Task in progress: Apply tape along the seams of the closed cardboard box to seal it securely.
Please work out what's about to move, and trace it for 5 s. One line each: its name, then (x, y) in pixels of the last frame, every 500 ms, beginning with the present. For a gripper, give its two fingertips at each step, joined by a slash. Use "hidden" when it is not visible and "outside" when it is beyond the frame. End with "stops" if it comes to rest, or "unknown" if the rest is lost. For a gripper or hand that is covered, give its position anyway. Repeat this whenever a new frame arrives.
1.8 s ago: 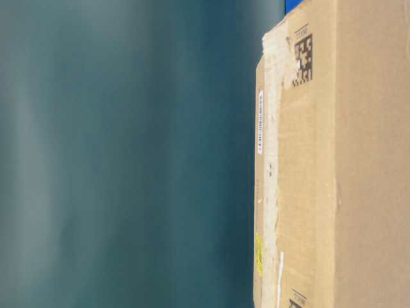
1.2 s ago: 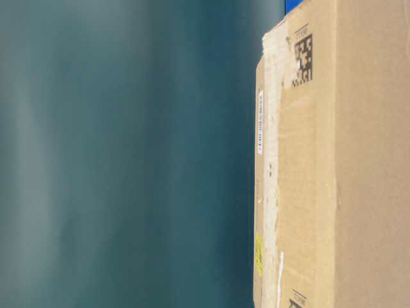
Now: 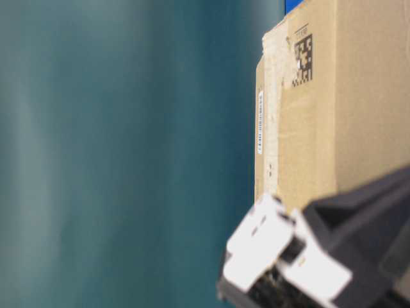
tan tape strip: hidden hidden hidden hidden (258, 150) (176, 155) (224, 146) (251, 172) (261, 187) stops
left gripper: (409, 160)/(409, 173) outside outside outside (199, 187)/(215, 193) (134, 186)/(148, 185) (190, 169)/(199, 175) (227, 201)/(234, 214) (247, 219)/(251, 234) (253, 223)/(255, 238) (254, 223)/(256, 239)
right gripper: outside outside outside outside outside outside outside outside outside (127, 90)/(120, 92) (180, 138)/(173, 140)

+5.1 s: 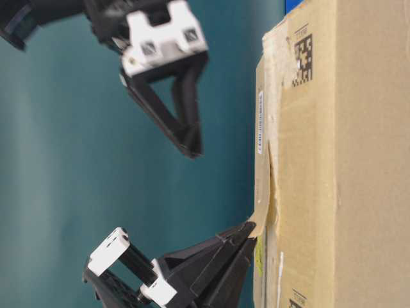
tan tape strip: (262, 190) (266, 191) (268, 192) (269, 195) (269, 200) (270, 205) (269, 206) (268, 206) (267, 206) (267, 206) (278, 207)
left gripper: (254, 223)/(256, 239) (253, 223)/(256, 237) (253, 223)/(256, 236) (247, 219)/(257, 240) (227, 203)/(261, 248) (229, 204)/(266, 253) (224, 208)/(252, 245) (214, 210)/(233, 233) (204, 213)/(214, 221) (239, 194)/(246, 200) (268, 207)/(276, 212)
right gripper: (199, 155)/(192, 157) (270, 175)/(262, 177) (274, 176)/(266, 178) (275, 176)/(268, 178) (277, 175)/(269, 177) (279, 174)/(272, 176) (259, 177)/(251, 179) (231, 181)/(224, 183) (204, 185)/(198, 187) (231, 203)/(224, 204) (265, 214)/(258, 215)

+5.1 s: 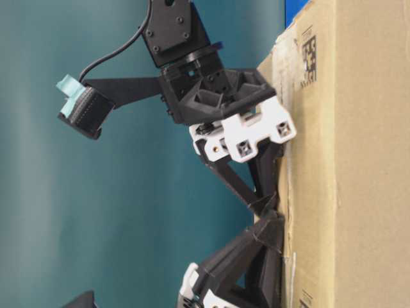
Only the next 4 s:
tan tape strip: (281, 207) (284, 208) (281, 208) (277, 208) (277, 208) (291, 209) (290, 209) (284, 209) (277, 209)
left gripper: (273, 212)/(282, 218) (275, 230)/(283, 236) (272, 224)/(280, 230) (267, 211)/(276, 217) (268, 204)/(277, 209) (284, 218)/(293, 222) (283, 230)/(292, 235) outside outside
right gripper: (272, 216)/(265, 217) (282, 188)/(276, 190) (275, 191)/(268, 193) (262, 202)/(255, 204) (260, 211)/(252, 213) (289, 210)/(282, 211) (281, 178)/(274, 179) (214, 117)/(207, 119) (146, 56)/(139, 58)

